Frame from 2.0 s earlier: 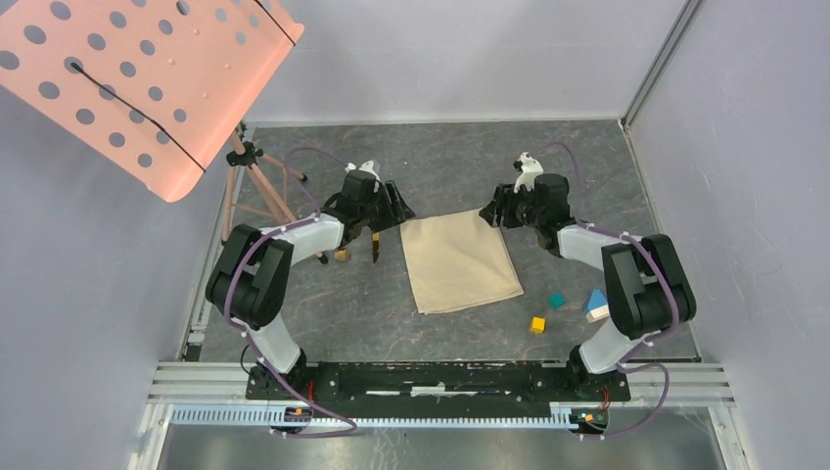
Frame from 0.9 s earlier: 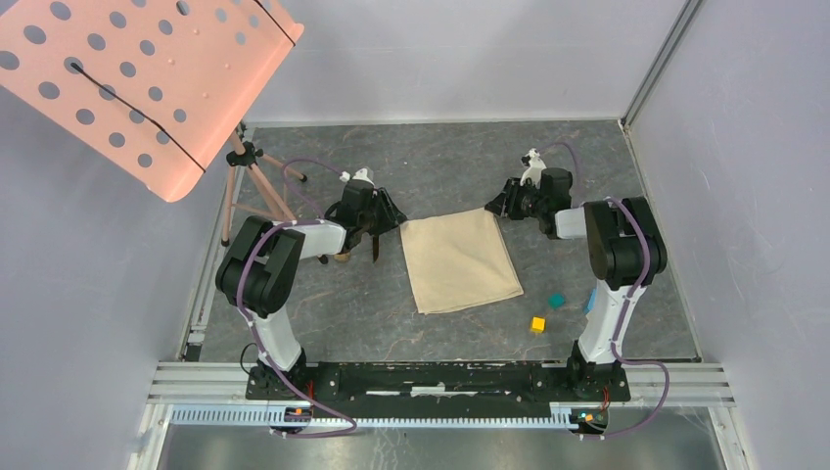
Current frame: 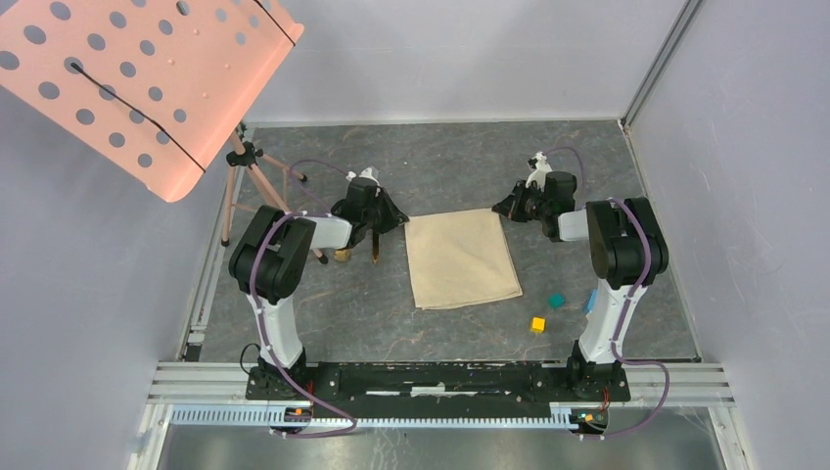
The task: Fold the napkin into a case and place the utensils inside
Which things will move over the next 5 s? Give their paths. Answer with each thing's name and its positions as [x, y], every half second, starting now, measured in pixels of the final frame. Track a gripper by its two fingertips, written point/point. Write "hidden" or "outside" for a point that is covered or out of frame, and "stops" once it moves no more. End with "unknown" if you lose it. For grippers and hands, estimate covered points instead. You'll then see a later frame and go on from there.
robot's left gripper: [406, 218]/[406, 218] [402, 216]/[410, 213] [406, 237]/[422, 233] [398, 256]/[413, 253] [402, 251]/[416, 250] [405, 251]/[418, 250] [404, 254]/[417, 253] [372, 255]/[387, 251] [366, 252]/[381, 247] stops
robot's right gripper: [496, 207]/[496, 207] [499, 201]/[505, 201] [504, 250]/[524, 247] [517, 276]/[519, 276] [522, 280]/[532, 279] [525, 288]/[529, 288] [537, 279]/[547, 279] [468, 295]/[490, 280] [441, 312]/[456, 300] [443, 310]/[452, 303] [447, 302]/[447, 302]

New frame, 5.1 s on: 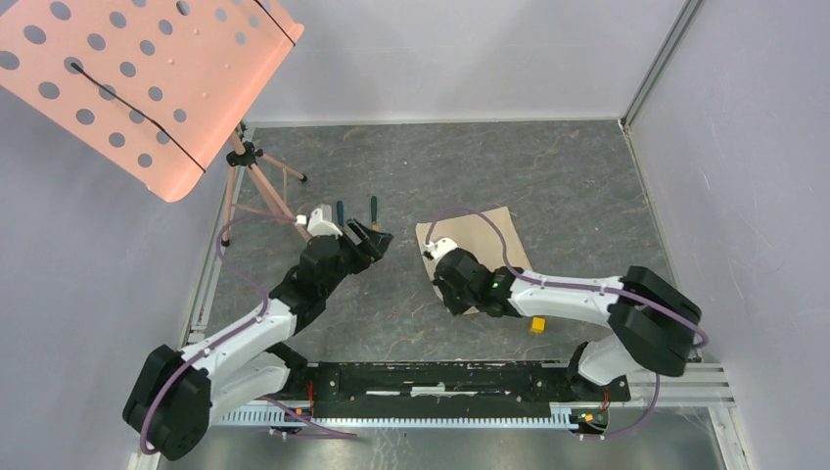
robot's left gripper: [370, 247]/[389, 236] [414, 269]/[429, 247] [426, 246]/[433, 229] [423, 233]/[426, 228] [400, 234]/[400, 234] [411, 229]/[411, 229] [425, 229]/[425, 229] [427, 227]/[427, 227] [431, 228]/[432, 228] [422, 230]/[450, 225] [411, 229]/[412, 228]
robot's right gripper: [448, 299]/[448, 299] [452, 282]/[452, 282] [452, 280]/[452, 280] [452, 286]/[452, 286] [439, 309]/[439, 309] [454, 308]/[454, 308] [463, 307]/[464, 307] [460, 307]/[477, 297] [464, 297]/[467, 295] stops

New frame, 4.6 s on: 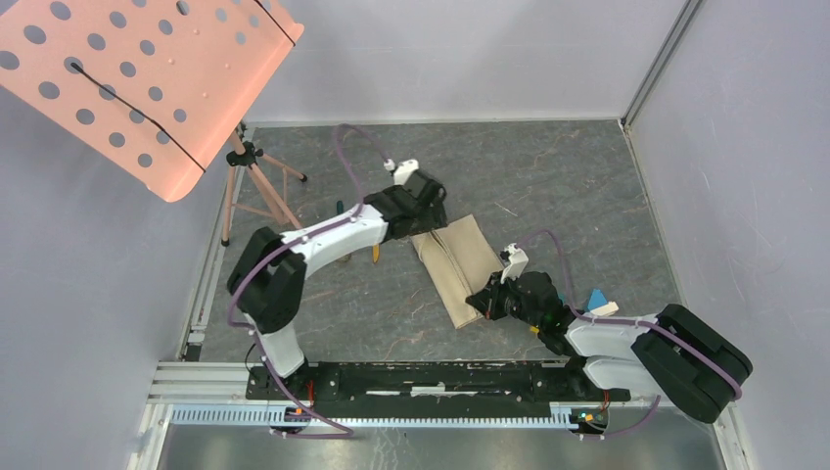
robot's left gripper: [413, 227]/[440, 220] [418, 230]/[419, 229] [423, 233]/[426, 231] [429, 229]/[433, 227] [434, 232]/[437, 231] stops
robot's right gripper: [467, 298]/[467, 298] [467, 297]/[467, 297] [468, 299]/[468, 299] [464, 302]/[464, 302] [466, 303]/[467, 303] [470, 299]/[470, 299] [466, 283]/[478, 278] [416, 254]/[420, 251] [424, 268]/[428, 265] [440, 296]/[444, 294] [452, 312]/[455, 309]

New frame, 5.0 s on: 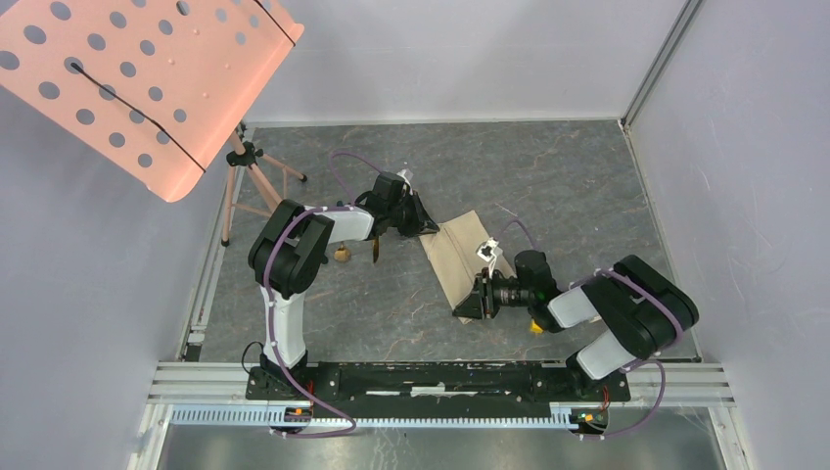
robot's left gripper: [436, 229]/[437, 228] [436, 229]/[440, 227] [438, 228]/[441, 226] [445, 226]/[447, 224] [439, 216]/[448, 212] [417, 256]/[430, 249] [426, 243]/[439, 236] [429, 227]/[445, 219] [407, 250]/[432, 246] [465, 299]/[489, 306] [487, 296]/[505, 302]
robot's right gripper: [452, 313]/[455, 309] [455, 316]/[459, 312] [458, 317]/[462, 313] [456, 316]/[459, 313] [454, 300]/[460, 294] [481, 284]/[494, 277] [507, 271]/[526, 267] [499, 285]/[503, 284] [489, 285]/[510, 280] [531, 260]/[566, 263] [533, 262]/[564, 266]

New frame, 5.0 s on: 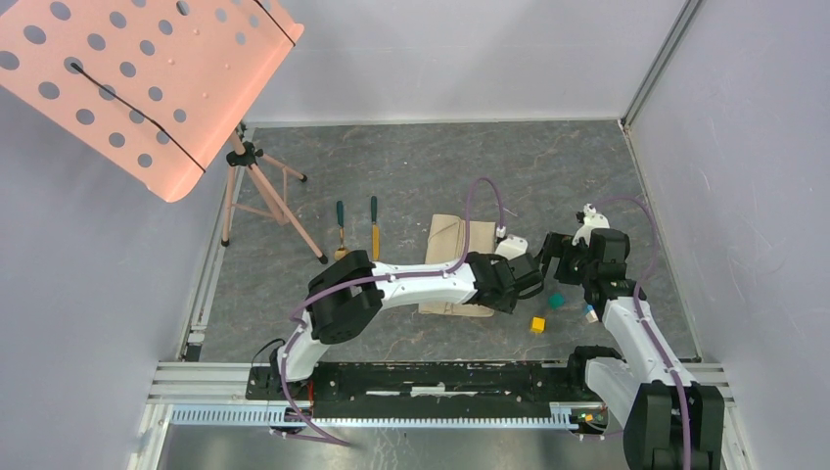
robot's left gripper: [487, 296]/[505, 302] [487, 302]/[499, 307] [486, 301]/[489, 302] [475, 297]/[475, 297] [476, 291]/[476, 291] [476, 292]/[476, 292] [476, 292]/[476, 292] [477, 293]/[477, 293] [483, 292]/[490, 296] [454, 247]/[467, 247] [456, 241]/[456, 241]
robot's right gripper: [532, 262]/[564, 266] [529, 261]/[560, 265] [524, 266]/[554, 269] [502, 262]/[526, 264] [479, 260]/[496, 267] [483, 257]/[492, 262] [481, 255]/[494, 262] [482, 256]/[492, 262] [487, 259]/[487, 259] [490, 253]/[490, 253] [494, 244]/[494, 244]

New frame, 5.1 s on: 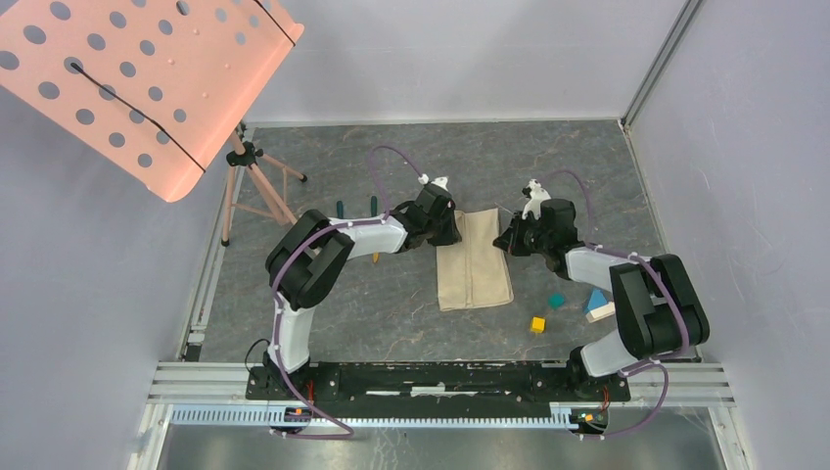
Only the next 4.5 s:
beige cloth napkin: [472, 260] [469, 257] [463, 259] stops
robot's left gripper: [460, 238]/[460, 238] [465, 237]/[465, 237] [448, 241]/[459, 239] [427, 246]/[436, 242] [440, 247]/[440, 247] [439, 248]/[439, 248] [423, 242]/[431, 239] [448, 210]/[450, 209] [442, 218]/[442, 218] [436, 211]/[439, 211]
robot's right gripper: [495, 242]/[495, 242] [472, 237]/[472, 237] [463, 241]/[463, 241] [457, 241]/[457, 241] [447, 244]/[447, 244] [443, 249]/[443, 249] [435, 249]/[443, 248] [437, 259]/[446, 256] [444, 280]/[448, 279] [451, 284]/[457, 281]

